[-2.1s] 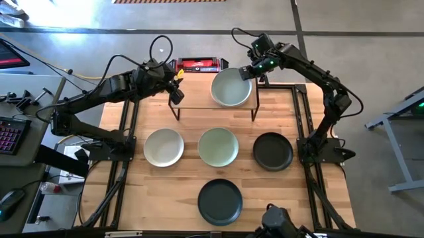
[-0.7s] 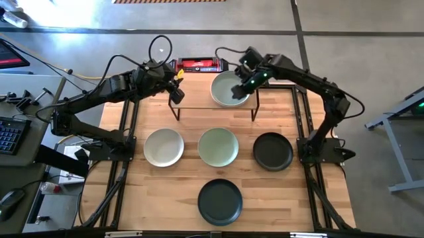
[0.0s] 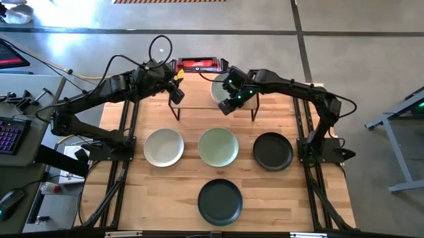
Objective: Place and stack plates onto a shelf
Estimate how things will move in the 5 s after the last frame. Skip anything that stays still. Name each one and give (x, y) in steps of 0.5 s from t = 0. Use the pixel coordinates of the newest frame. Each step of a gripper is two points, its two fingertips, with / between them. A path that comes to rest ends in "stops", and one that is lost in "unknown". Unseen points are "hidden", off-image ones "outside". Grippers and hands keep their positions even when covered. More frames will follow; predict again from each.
white plate: (164, 147) (164, 147) (164, 147) (164, 147) (164, 147) (164, 147) (164, 147) (164, 147) (162, 149) (162, 149) (167, 136)
robot's left gripper: (178, 73)/(182, 78) (178, 73)/(182, 78) (178, 73)/(182, 78) (170, 102)/(174, 106) (167, 131)/(170, 135) (169, 150)/(173, 154) (170, 159)/(173, 162) (168, 164)/(171, 168) (169, 165)/(171, 167) (169, 165)/(169, 165) (169, 156)/(169, 156)
robot's right gripper: (224, 110)/(227, 108) (230, 104)/(233, 103) (231, 102)/(234, 100) (228, 98)/(231, 96) (228, 102)/(231, 100) (225, 111)/(228, 109) stops

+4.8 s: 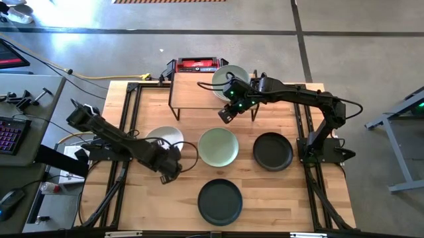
white plate: (164, 144) (172, 123) (179, 102) (186, 81) (188, 81) (191, 83) (194, 85) stops
robot's left gripper: (168, 161)/(168, 161) (170, 142)/(170, 142) (174, 117)/(174, 117) (181, 103)/(181, 103) (182, 101)/(182, 101) (186, 102)/(186, 102) (189, 105)/(189, 105) (189, 104)/(189, 105) (189, 103)/(189, 108) (183, 107)/(184, 112) (174, 120)/(174, 124)
robot's right gripper: (225, 113)/(227, 111) (220, 108)/(223, 105) (221, 94)/(224, 92) (223, 90)/(226, 88) (224, 91)/(227, 89) (226, 92)/(228, 90) (226, 92)/(228, 90) (226, 92)/(229, 90) (226, 92)/(229, 90) (230, 112)/(233, 110) (237, 139)/(239, 136)

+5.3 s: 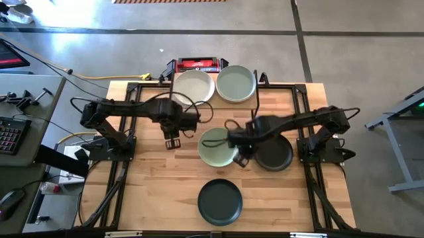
black plate: (273, 151) (273, 151) (273, 151) (273, 151) (271, 152) (269, 152) (265, 152) (248, 149) (232, 145) (222, 143) (218, 141)
robot's left gripper: (171, 127)/(172, 132) (163, 135)/(164, 139) (157, 140)/(158, 145) (157, 140)/(159, 145) (157, 140)/(159, 145) (158, 140)/(160, 145) (159, 134)/(162, 138) (171, 132)/(175, 135) (180, 127)/(184, 129) (190, 129)/(194, 129) (197, 133)/(201, 134)
robot's right gripper: (245, 153)/(247, 150) (254, 169)/(256, 166) (260, 169)/(262, 166) (259, 170)/(262, 167) (263, 169)/(265, 166) (263, 167)/(263, 167) (258, 165)/(258, 165) (249, 165)/(249, 165) (245, 159)/(245, 159) (239, 157)/(239, 157) (237, 153)/(237, 153)

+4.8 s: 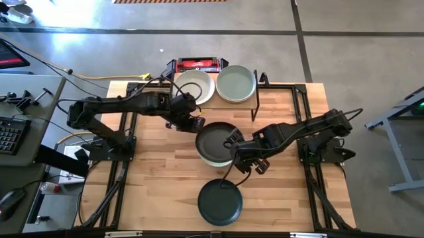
black plate: (218, 142) (218, 140) (219, 139) (220, 139) (216, 134) (209, 119) (194, 91) (187, 81) (192, 83) (194, 85) (194, 86)
robot's left gripper: (195, 132)/(198, 132) (198, 134)/(202, 134) (201, 134)/(201, 134) (201, 133)/(201, 133) (196, 130)/(196, 130) (189, 110)/(189, 110) (175, 85)/(175, 85) (167, 76)/(167, 76) (174, 77)/(174, 77) (174, 78)/(176, 78) (177, 79)/(179, 79)
robot's right gripper: (238, 154)/(238, 154) (237, 151)/(237, 151) (238, 151)/(238, 151) (238, 151)/(237, 150) (244, 144)/(240, 139) (245, 135)/(242, 129) (244, 129)/(243, 123) (240, 129)/(240, 122) (239, 129)/(239, 122) (240, 129)/(240, 122) (238, 137)/(238, 130)

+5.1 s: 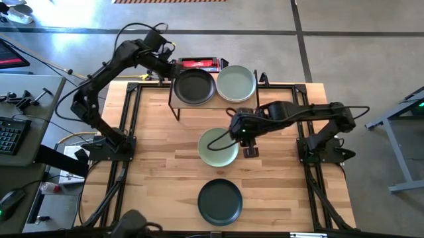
light green plate: (218, 147) (218, 147) (218, 147) (218, 147) (218, 147) (218, 147) (219, 147) (223, 142) (204, 145) (198, 124) (193, 105)
robot's left gripper: (176, 78)/(178, 78) (174, 91)/(177, 92) (168, 102)/(171, 104) (170, 107)/(172, 109) (169, 105)/(172, 107) (169, 105)/(172, 107) (169, 104)/(171, 106) (169, 103)/(171, 105) (167, 103)/(169, 105) (161, 98)/(163, 100) (158, 90)/(161, 92)
robot's right gripper: (237, 140)/(236, 134) (235, 152)/(232, 146) (238, 159)/(235, 154) (236, 164)/(233, 160) (244, 163)/(241, 158) (233, 165)/(229, 161) (233, 162)/(230, 158) (233, 160)/(233, 160) (218, 159)/(218, 159) (210, 146)/(210, 146) (206, 120)/(206, 120)

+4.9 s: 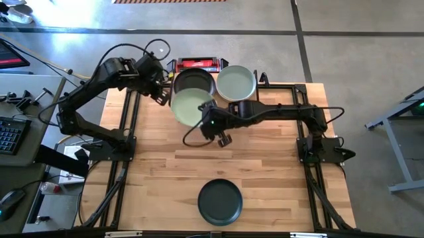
light green plate: (193, 108) (193, 93) (189, 87) (190, 81) stops
robot's left gripper: (158, 92)/(161, 94) (158, 88)/(161, 90) (159, 87)/(162, 89) (162, 85)/(164, 86) (161, 85)/(164, 86) (162, 85)/(164, 87) (162, 86)/(164, 87) (165, 92)/(168, 93) (171, 103)/(173, 105) (176, 117)/(178, 120) (183, 134)/(186, 139)
robot's right gripper: (207, 125)/(207, 125) (206, 110)/(206, 110) (206, 101)/(206, 101) (207, 95)/(207, 95) (207, 98)/(207, 98) (207, 97)/(207, 96) (207, 93)/(206, 91) (209, 95)/(207, 92) (217, 104)/(216, 101) (226, 127)/(226, 123) (240, 153)/(239, 149)

